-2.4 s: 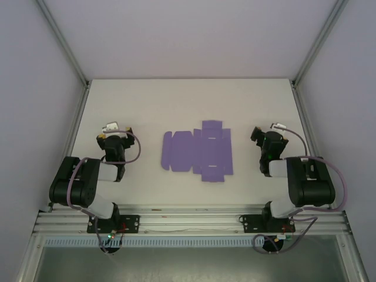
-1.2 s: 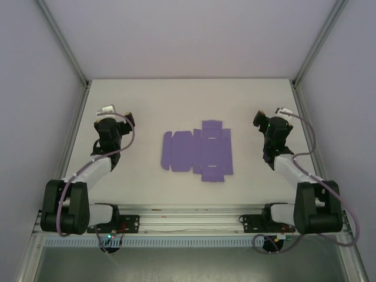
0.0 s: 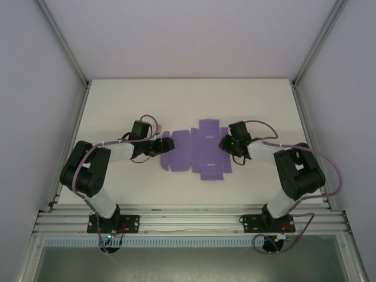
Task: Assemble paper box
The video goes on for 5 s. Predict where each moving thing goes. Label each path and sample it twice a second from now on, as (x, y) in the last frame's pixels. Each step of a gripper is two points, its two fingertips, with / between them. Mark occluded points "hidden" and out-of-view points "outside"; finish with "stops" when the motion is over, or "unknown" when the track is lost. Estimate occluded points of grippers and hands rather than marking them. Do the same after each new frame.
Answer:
purple paper box: (199, 150) (198, 146) (199, 120) (197, 116) (194, 118) (192, 130) (189, 142) (187, 149) (185, 147) (184, 145) (187, 142)
robot's left gripper: (167, 149)/(177, 147) (177, 142)/(177, 142) (176, 120)/(176, 120) (171, 119)/(171, 119) (150, 121)/(164, 122) (136, 133)/(155, 130) (159, 119)/(175, 116) (174, 121)/(185, 118) (183, 120)/(186, 119) (177, 124)/(186, 121) (135, 137)/(152, 132)
robot's right gripper: (219, 144)/(224, 145) (219, 143)/(225, 145) (229, 125)/(242, 125) (228, 124)/(231, 123) (223, 131)/(223, 131) (210, 136)/(210, 136) (200, 131)/(200, 131) (197, 125)/(197, 125) (196, 125)/(196, 125) (197, 126)/(197, 126) (206, 125)/(207, 124)

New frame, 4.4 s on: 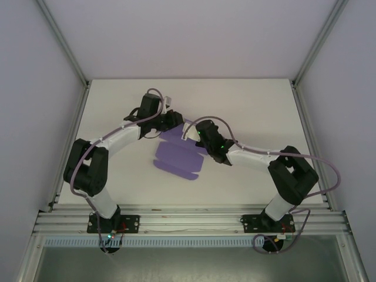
purple paper box: (184, 146) (187, 142) (189, 145) (185, 146) (187, 147) (189, 148) (195, 150) stops
robot's left gripper: (182, 121)/(185, 120) (143, 131)/(161, 128) (149, 132)/(160, 131) (162, 132)/(166, 133) (169, 134)/(169, 134) (174, 139)/(174, 139) (186, 143)/(186, 143) (191, 144)/(195, 151) (166, 128)/(185, 140) (134, 125)/(155, 122) (141, 128)/(159, 124)
robot's right gripper: (197, 126)/(197, 126) (205, 123)/(205, 123) (210, 129)/(210, 128) (206, 129)/(207, 129) (208, 126)/(208, 126) (208, 128)/(208, 128) (212, 128)/(212, 128) (210, 130)/(210, 130) (210, 129)/(210, 129) (201, 128)/(201, 128) (197, 128)/(197, 128)

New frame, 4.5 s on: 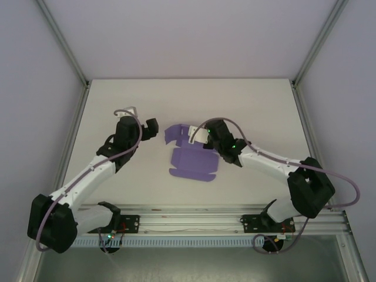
robot's left gripper: (134, 125)/(155, 122) (141, 128)/(159, 124) (157, 126)/(170, 126) (171, 134)/(178, 136) (180, 133)/(186, 136) (181, 129)/(186, 131) (179, 129)/(186, 133) (155, 128)/(173, 132) (171, 126)/(181, 131) (181, 128)/(185, 130) (186, 125)/(187, 126)

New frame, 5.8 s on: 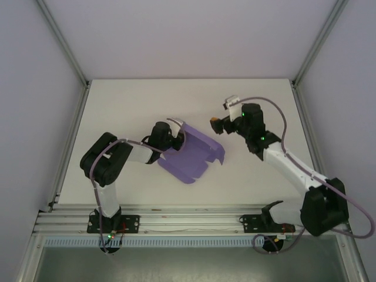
purple paper box: (189, 152) (193, 156) (194, 155) (194, 155) (193, 152) (190, 145) (186, 139) (184, 135) (183, 131) stops
robot's left gripper: (187, 134)/(187, 134) (192, 137)/(193, 137) (192, 136)/(193, 136) (188, 133)/(192, 136) (191, 134)/(191, 134) (178, 123)/(179, 124) (172, 125)/(173, 125) (169, 124)/(170, 124) (168, 120)/(169, 120) (163, 117)/(164, 117) (164, 118)/(165, 118)
robot's right gripper: (211, 120)/(228, 105) (195, 127)/(203, 120) (194, 134)/(201, 128) (193, 135)/(198, 130) (192, 134)/(198, 129) (205, 123)/(222, 114) (208, 120)/(226, 111) (196, 116)/(215, 108) (196, 113)/(215, 107) (211, 116)/(232, 112) (201, 120)/(220, 114)

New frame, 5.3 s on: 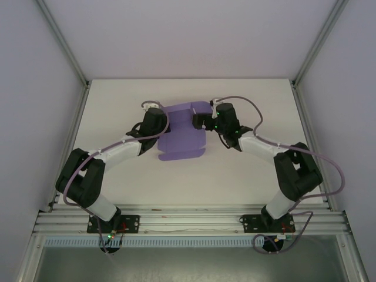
purple paper box: (182, 129) (179, 130) (178, 134) (177, 135) (177, 134) (177, 134) (182, 131) (187, 127) (188, 129) (186, 125) (183, 126)
robot's right gripper: (192, 119)/(210, 112) (201, 121)/(220, 114) (217, 110)/(231, 107) (196, 128)/(202, 121) (190, 127)/(196, 120) (186, 125)/(192, 117) (187, 112)/(189, 111) (193, 106)/(194, 106) (193, 110)/(198, 108) (196, 106)/(197, 105) (196, 110)/(198, 109)

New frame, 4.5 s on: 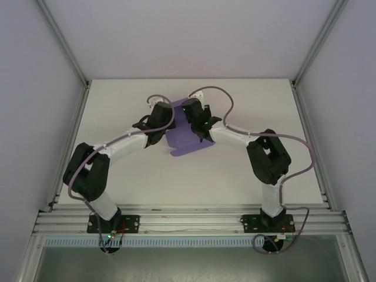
purple paper box: (186, 125) (183, 126) (180, 126) (174, 156) (184, 157) (191, 159) (193, 159) (193, 159) (193, 159) (190, 156) (179, 150)
robot's left gripper: (167, 117)/(168, 117) (168, 119)/(169, 119) (164, 114)/(165, 114) (184, 133)/(184, 134) (196, 148)/(196, 148) (198, 141)/(198, 152) (203, 126)/(205, 147) (142, 101)/(163, 106) (135, 130)/(155, 130) stops
robot's right gripper: (196, 106)/(196, 105) (196, 110)/(198, 109) (188, 116)/(206, 106) (230, 115)/(251, 117) (237, 125)/(259, 128) (237, 127)/(258, 130) (236, 127)/(257, 128) (206, 136)/(213, 125) (194, 144)/(195, 136) (193, 145)/(193, 143) (190, 144)/(190, 142)

